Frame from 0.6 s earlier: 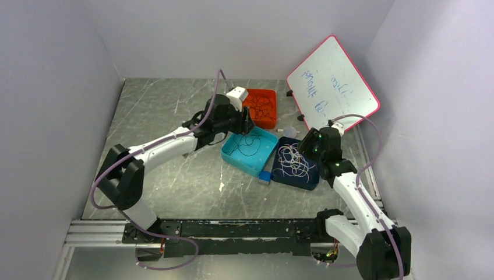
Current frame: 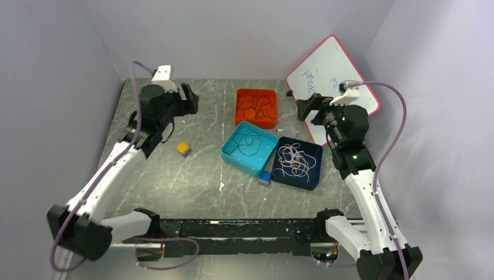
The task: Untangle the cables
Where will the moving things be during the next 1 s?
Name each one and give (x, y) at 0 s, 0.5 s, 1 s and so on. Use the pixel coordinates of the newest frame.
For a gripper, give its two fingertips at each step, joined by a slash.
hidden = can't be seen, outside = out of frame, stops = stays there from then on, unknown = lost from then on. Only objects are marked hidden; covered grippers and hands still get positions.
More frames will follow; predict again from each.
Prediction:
robot's left gripper: (179, 97)/(198, 97) (139, 120)/(164, 113) (139, 124)/(163, 114)
robot's right gripper: (298, 100)/(320, 101) (306, 111)/(328, 113) (307, 112)/(330, 115)

